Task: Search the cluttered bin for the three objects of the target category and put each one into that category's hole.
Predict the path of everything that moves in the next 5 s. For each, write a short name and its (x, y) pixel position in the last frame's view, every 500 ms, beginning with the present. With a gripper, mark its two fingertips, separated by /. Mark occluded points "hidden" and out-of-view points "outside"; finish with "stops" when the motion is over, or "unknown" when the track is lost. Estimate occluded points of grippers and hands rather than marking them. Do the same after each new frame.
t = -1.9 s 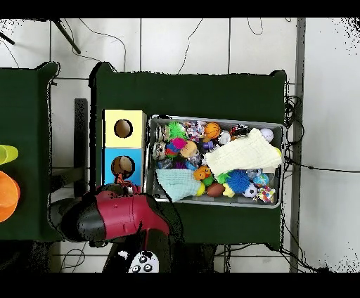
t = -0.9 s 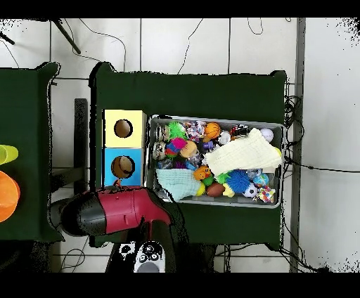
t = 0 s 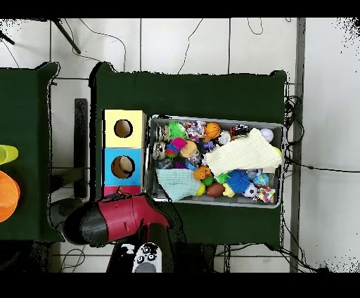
orange toy figure: (120, 193) (121, 195) (122, 197) (121, 198) (119, 200) stops
gripper: (127, 197)/(130, 196) (128, 198)/(132, 197) (128, 198)/(131, 198) (127, 199)/(130, 198) (125, 202)/(128, 201) (123, 204)/(126, 203) (124, 204)/(127, 203) (124, 204)/(127, 203) (126, 203)/(129, 202) (124, 203)/(132, 201) (124, 203)/(132, 201)

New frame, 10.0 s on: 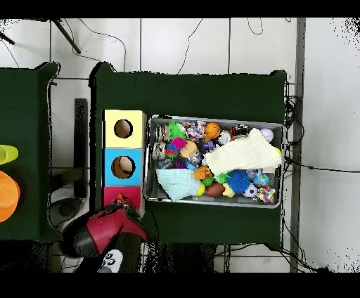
gripper: (130, 201)/(132, 200) (130, 201)/(132, 200) (130, 200)/(132, 200) (130, 200)/(132, 200) (125, 202)/(133, 199) (125, 202)/(133, 199) (123, 202)/(132, 200) stops

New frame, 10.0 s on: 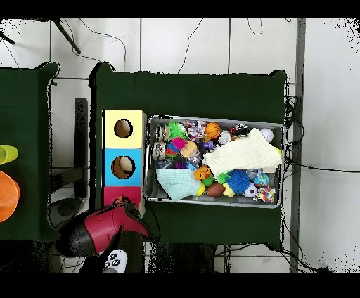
gripper: (127, 205)/(129, 204) (123, 206)/(130, 203) (123, 206)/(131, 203) (122, 206)/(130, 203) (125, 209)/(136, 206) (126, 209)/(137, 206) (126, 209)/(137, 206) (126, 209)/(137, 206) (123, 209)/(134, 205) (121, 210)/(132, 207) (122, 212)/(132, 209)

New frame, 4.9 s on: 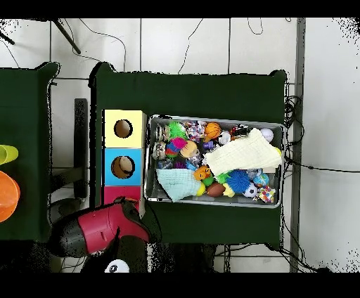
gripper: (122, 212)/(132, 209) (123, 211)/(134, 208) (129, 205)/(140, 203) (135, 203)/(138, 203) (137, 203)/(137, 203) (143, 198)/(143, 198) (146, 196)/(146, 196) (150, 194)/(150, 194) stops

